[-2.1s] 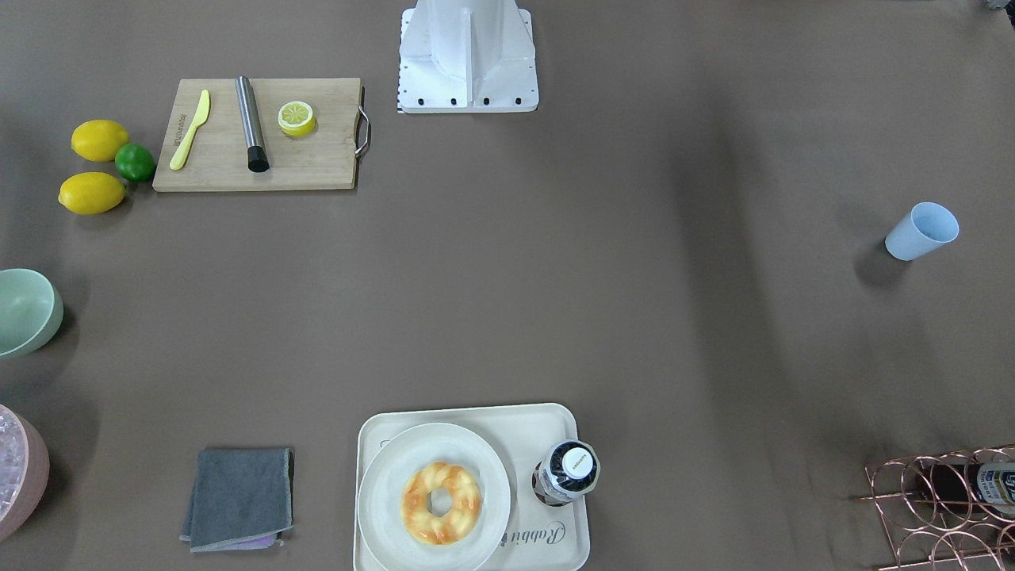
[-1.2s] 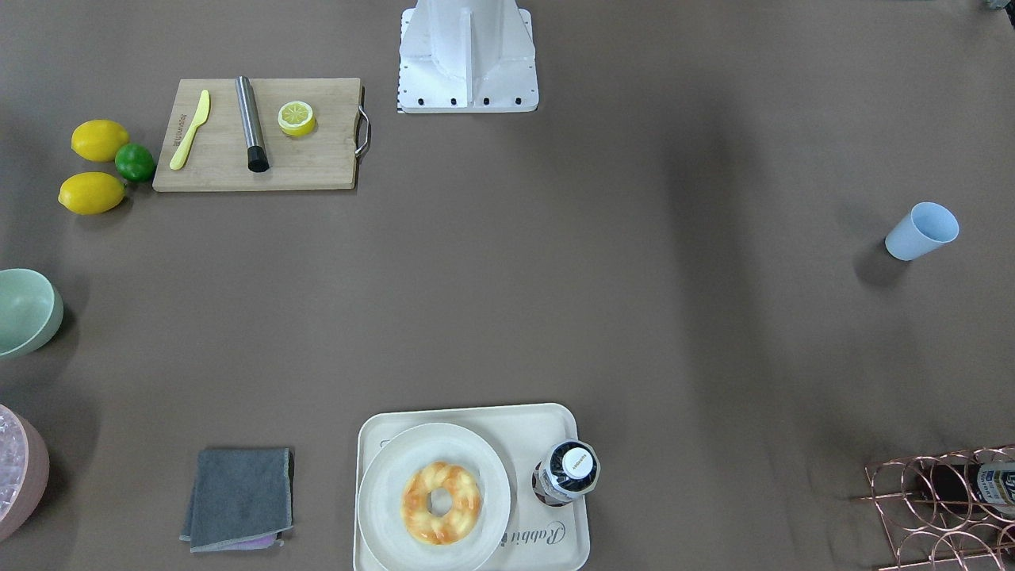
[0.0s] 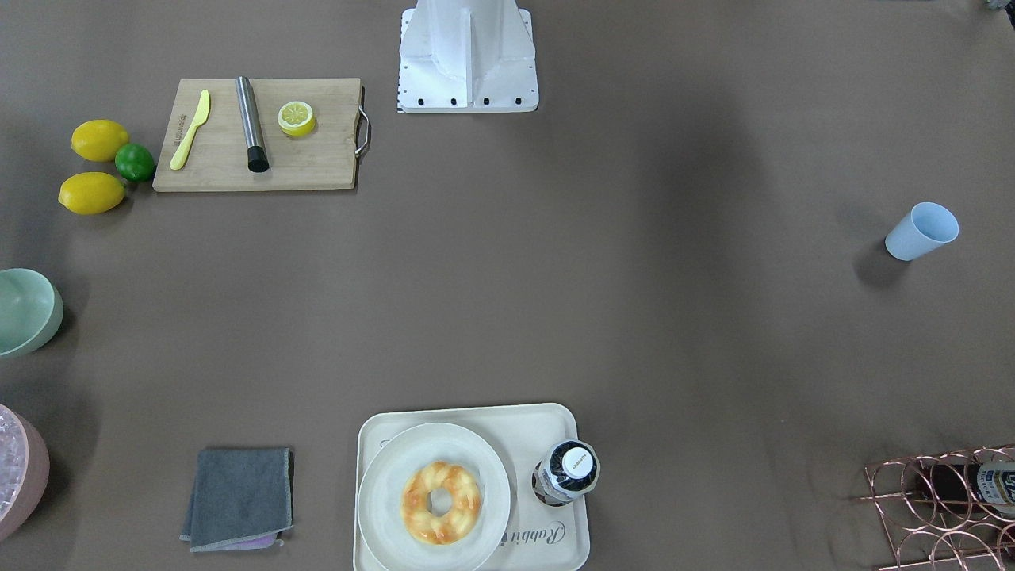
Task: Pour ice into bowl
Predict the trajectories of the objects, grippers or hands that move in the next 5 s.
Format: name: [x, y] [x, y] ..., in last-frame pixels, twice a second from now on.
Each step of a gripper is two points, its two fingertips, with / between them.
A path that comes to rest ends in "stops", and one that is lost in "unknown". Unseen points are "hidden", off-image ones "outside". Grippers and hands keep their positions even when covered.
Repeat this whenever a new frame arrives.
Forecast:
green bowl: [16, 312] [16, 312] [16, 312] [16, 312] [16, 312] [16, 302] [25, 315] [37, 330] [143, 324] [248, 319] [366, 305]
robot's left gripper: outside outside [1013, 165]/[1007, 215] [973, 165]/[971, 219] [931, 181]/[936, 236] [913, 189]/[918, 244] [906, 190]/[911, 243] [892, 190]/[895, 241] [894, 202]/[903, 254] [893, 215]/[903, 265] [896, 216]/[906, 266]
robot's right gripper: outside outside outside outside outside outside outside outside outside [127, 331]/[122, 331] [307, 311]/[302, 311]

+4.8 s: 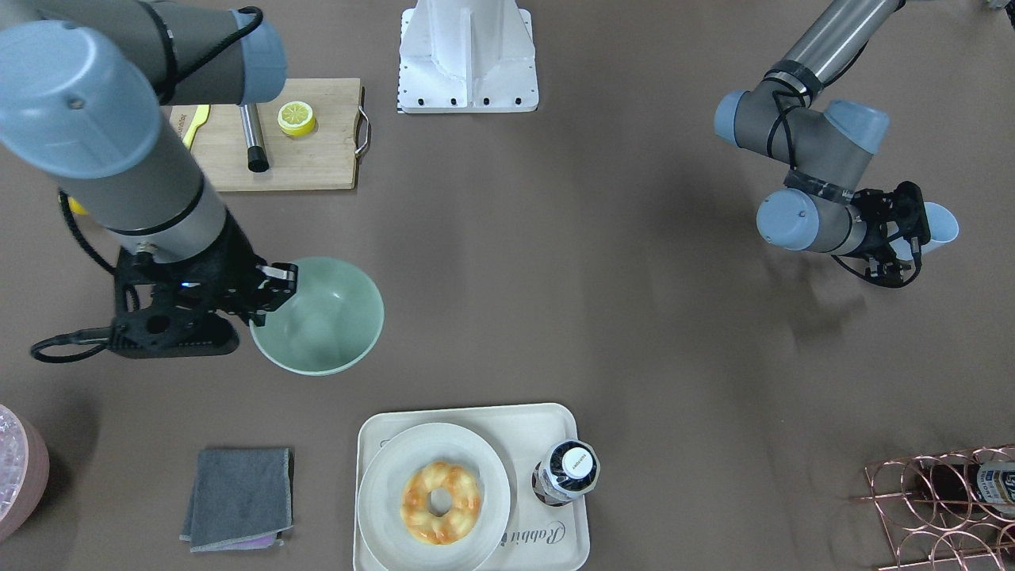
green bowl: [317, 316] [462, 284] [589, 255] [596, 250] [603, 245] stops
light blue cup: [921, 232] [921, 232] [922, 231] [924, 230] [926, 228] [932, 227] [940, 228] [939, 228] [930, 226] [886, 223] [794, 218]
robot's left gripper: [895, 216]/[905, 266] [895, 216]/[906, 266] [884, 214]/[896, 262] [884, 210]/[897, 258] [899, 204]/[912, 251] [914, 200]/[928, 247] [927, 209]/[942, 253] [937, 217]/[948, 250] [928, 216]/[937, 251] [896, 218]/[902, 256] [811, 233]/[811, 272]
robot's right gripper: [243, 321]/[239, 321] [420, 288]/[416, 288] [543, 254]/[540, 254] [579, 247]/[576, 248] [577, 250]/[574, 251] [567, 256]/[564, 257] [578, 271]/[537, 276] [526, 304]/[464, 313] [327, 362]/[252, 380] [106, 387]/[23, 406] outside

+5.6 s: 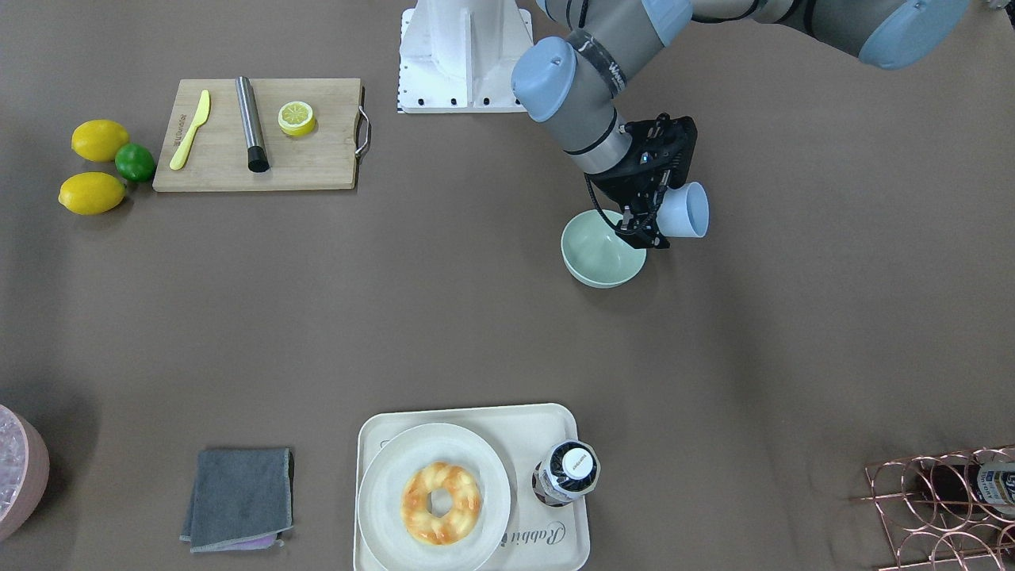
light blue cup: [677, 211] [642, 216] [607, 222] [583, 227] [582, 233] [581, 231] [580, 228] [579, 228] [580, 231] [577, 236] [587, 244]
robot's left gripper: [676, 210]/[667, 247] [624, 195]/[611, 229] [588, 218]/[574, 248] [573, 232]/[562, 261] [573, 235]/[564, 263] [554, 224]/[547, 252] [548, 224]/[546, 251] [559, 229]/[561, 255] [555, 234]/[561, 261] [549, 240]/[558, 266] [554, 249]/[565, 275]

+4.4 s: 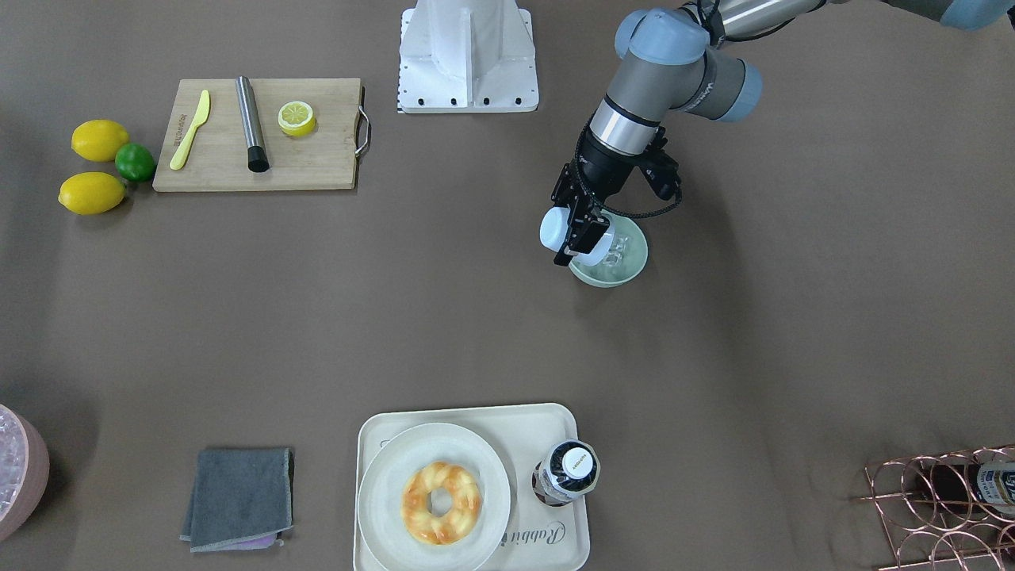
light blue cup: [576, 235] [582, 242] [645, 262] [781, 270] [929, 276] hidden hidden hidden [993, 192] [989, 198] [983, 206]
robot's left gripper: [550, 239]/[558, 265] [551, 246]/[562, 272] [611, 265]/[622, 296] [718, 285]/[733, 319] [889, 281]/[913, 318] outside outside [991, 174]/[1003, 209] [989, 176]/[1005, 209] [981, 190]/[998, 222] [971, 199]/[988, 232]

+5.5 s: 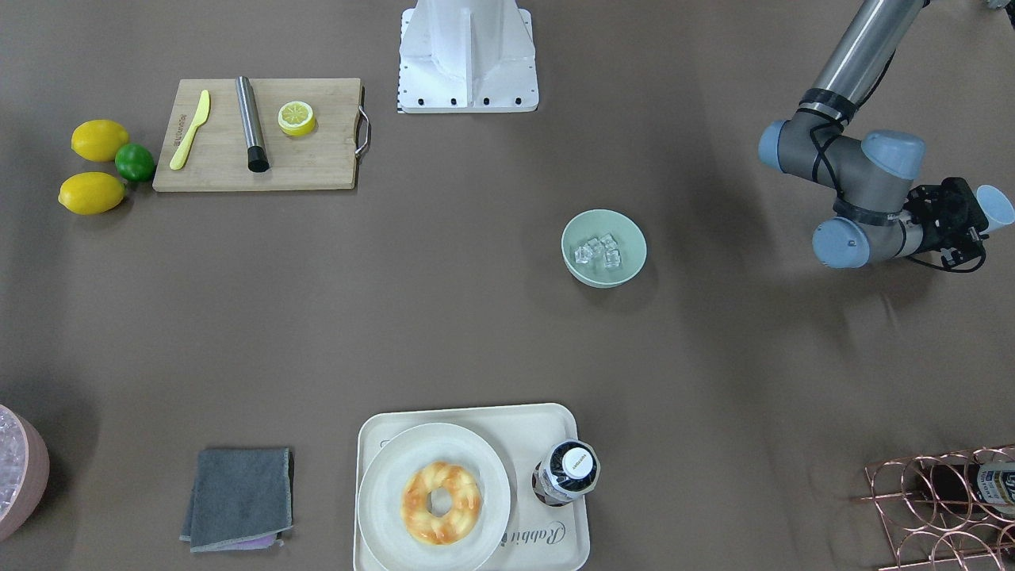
green bowl: [604, 247] [604, 247] [604, 247] [604, 247] [604, 247] [604, 247] [604, 247] [604, 247] [602, 251] [594, 256] [560, 273]
light blue cup: [977, 214] [964, 222] [952, 229] stops
ice cubes: [598, 252] [598, 252] [598, 252] [598, 252] [598, 252] [598, 252] [598, 252] [598, 252] [593, 256] [584, 261] [553, 276]
robot's left gripper: [965, 203]/[983, 236] [959, 210]/[978, 244] [944, 212]/[964, 251] [932, 218]/[952, 263] [926, 217]/[945, 263] [895, 192]/[914, 239] [890, 160]/[901, 214] [1010, 178]/[1003, 243] outside outside outside
robot's right gripper: outside outside outside [281, 301]/[213, 291] [488, 244]/[426, 240] [576, 215]/[521, 217] [591, 226]/[539, 228] [575, 241]/[543, 242] [560, 256]/[554, 256] [559, 265]/[556, 265] [526, 285]/[523, 285]

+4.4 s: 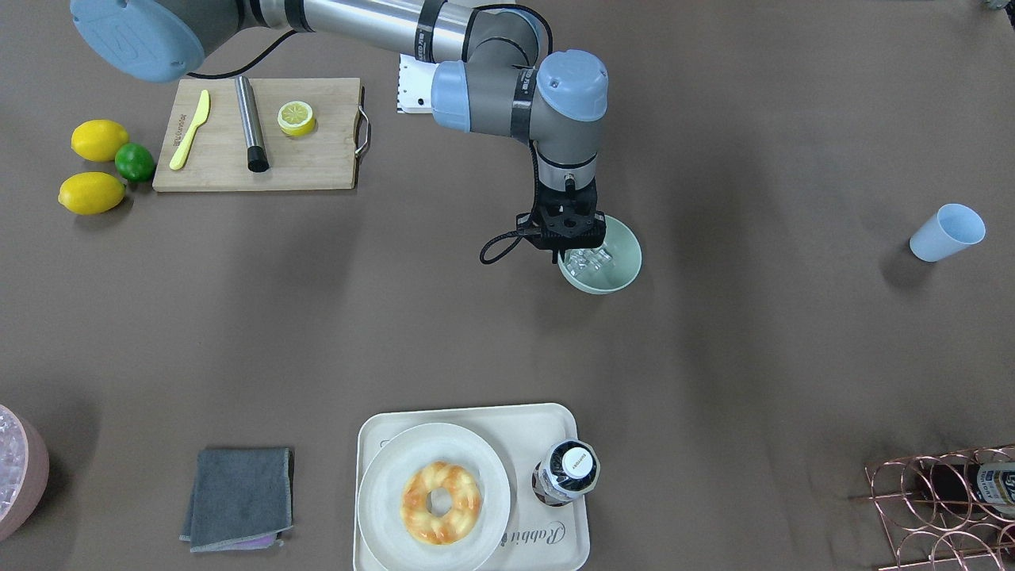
green bowl: [599, 254] [565, 270] [452, 286] [297, 294] [140, 298] [10, 301] hidden hidden hidden hidden hidden
ice cubes: [588, 259] [558, 274] [451, 289] [302, 297] [150, 301] [24, 305] hidden hidden hidden hidden hidden
robot's right gripper: [560, 263]/[557, 263] [535, 282]/[532, 282] [421, 299]/[417, 299] [230, 321]/[226, 322] [65, 326]/[61, 327] outside outside outside outside outside outside

